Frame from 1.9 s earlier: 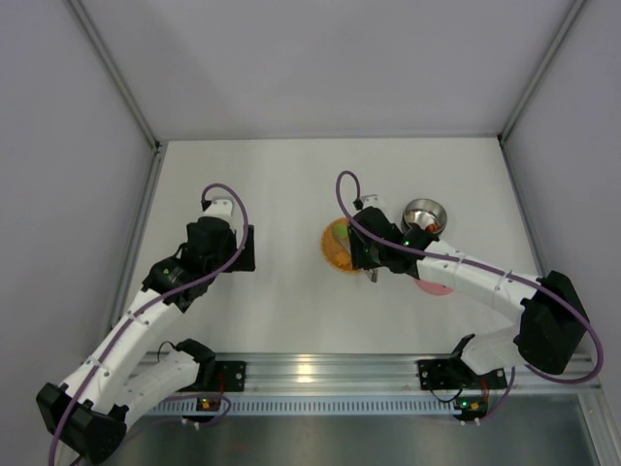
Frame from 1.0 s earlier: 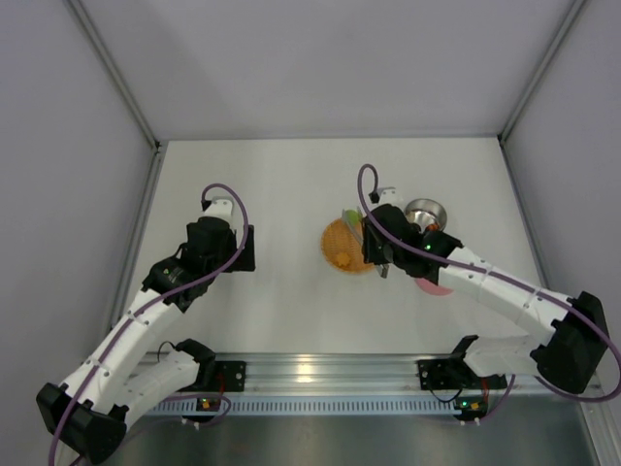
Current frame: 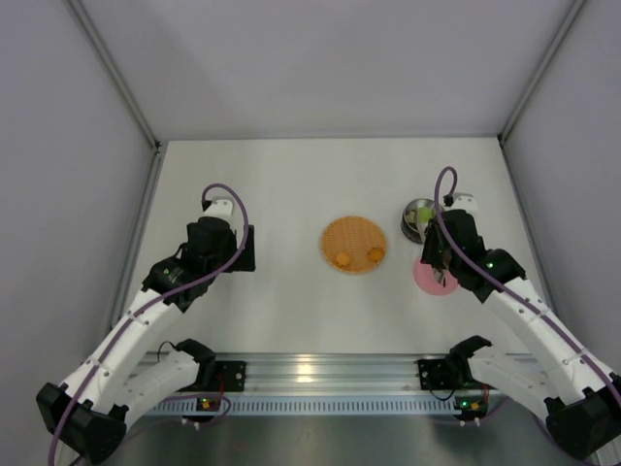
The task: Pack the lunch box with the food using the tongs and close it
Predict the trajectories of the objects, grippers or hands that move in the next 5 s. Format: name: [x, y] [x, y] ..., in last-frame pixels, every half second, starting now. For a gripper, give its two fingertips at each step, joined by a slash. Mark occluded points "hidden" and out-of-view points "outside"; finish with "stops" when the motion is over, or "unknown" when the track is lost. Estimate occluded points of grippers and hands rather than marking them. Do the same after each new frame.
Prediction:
metal tongs: [432, 244] [428, 245] [410, 249] [375, 269] [367, 274] [367, 273] [365, 271] [366, 272] [367, 274] [368, 276] [378, 264]
orange flower-shaped food piece: [343, 259] [343, 259] [343, 259] [343, 259] [343, 259] [343, 259] [343, 259] [343, 259] [344, 258] [345, 256] [358, 240]
right gripper: [426, 248]/[440, 247] [421, 248]/[439, 247] [406, 255]/[424, 252] [374, 274]/[389, 270] [365, 279]/[381, 275] [363, 278]/[379, 274] [362, 276]/[378, 272] [364, 277]/[378, 273] [364, 278]/[379, 274] [366, 280]/[379, 276] [376, 269]/[389, 265]

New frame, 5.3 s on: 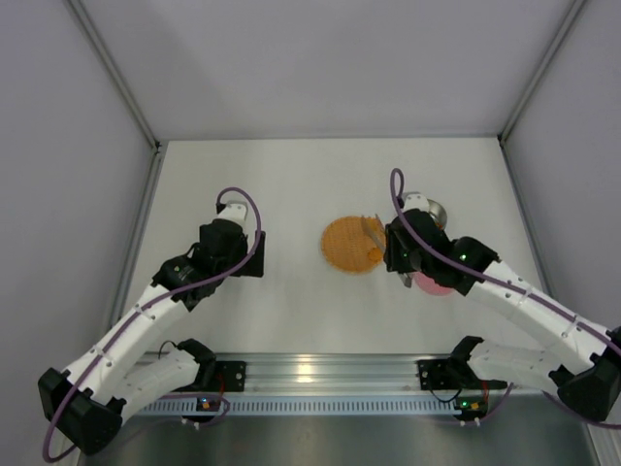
metal tongs: [389, 249] [442, 233] [441, 236] [415, 246] [397, 260] [398, 274] [396, 278] [395, 280] [392, 276] [391, 274] [392, 262]
orange flower-shaped food piece: [372, 223] [434, 205] [428, 209] hidden hidden [423, 212] [423, 212] [423, 212] [423, 212] [423, 212] hidden
orange flower-shaped food piece: [376, 254] [376, 254] [376, 254] [376, 254] [376, 254] [376, 254] [376, 254] [376, 252] [375, 246] [374, 243] [375, 230]
right gripper: [387, 256]/[400, 253] [436, 238]/[451, 237] [432, 240]/[451, 239] [409, 252]/[427, 249] [392, 266]/[409, 262] [392, 278]/[408, 275] [389, 282]/[406, 279] [389, 283]/[403, 281] [390, 281]/[401, 278] [389, 280]/[399, 277] [390, 270]/[399, 267]

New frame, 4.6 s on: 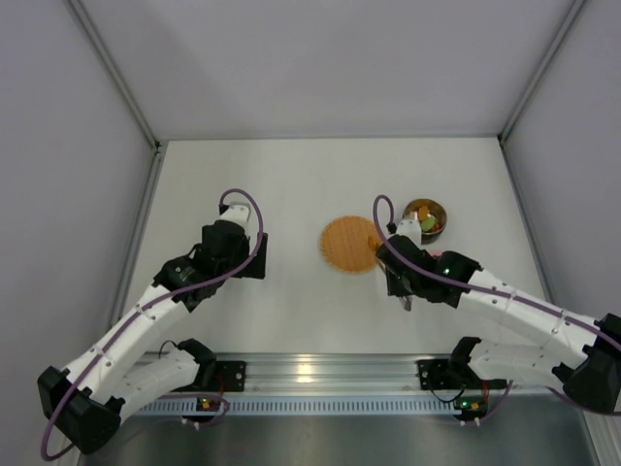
metal tongs: [391, 274] [392, 258] [427, 238] [433, 246] [431, 245] [374, 217] [316, 209] [291, 221] stops
orange flower-shaped food piece: [374, 243] [376, 225] [420, 200] [424, 212] [425, 214] hidden [425, 214] hidden [425, 214] hidden [425, 214]
right gripper: [389, 280]/[399, 277] [390, 266]/[400, 263] [423, 247]/[434, 246] [429, 252]/[440, 251] [424, 251]/[439, 250] [370, 221]/[385, 218] [313, 212]/[328, 210] [289, 205]/[308, 203] [293, 189]/[314, 188] [388, 210]/[408, 210] [421, 251]/[442, 255]

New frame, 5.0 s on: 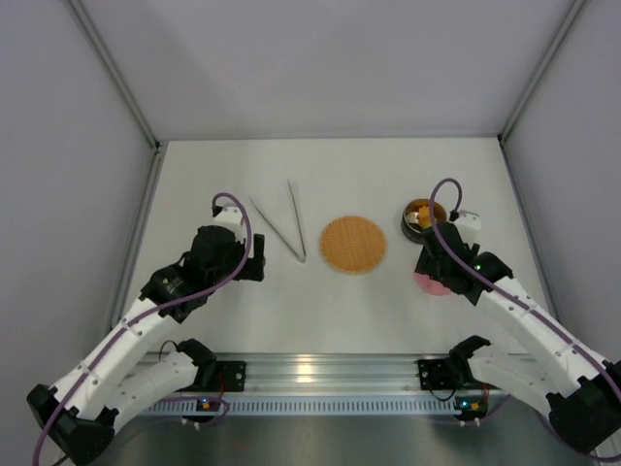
round pink lid: [437, 273] [437, 273] [434, 272] [428, 268] [426, 244] [424, 212] stops
right gripper: [423, 253]/[443, 258] [430, 265]/[443, 269] [432, 266]/[440, 269] [430, 264]/[436, 266] [429, 240]/[434, 241] [425, 206]/[431, 207] [424, 207]/[430, 208] [425, 207]/[431, 208] [424, 210]/[429, 211] [421, 208]/[428, 209] [417, 211]/[431, 214]

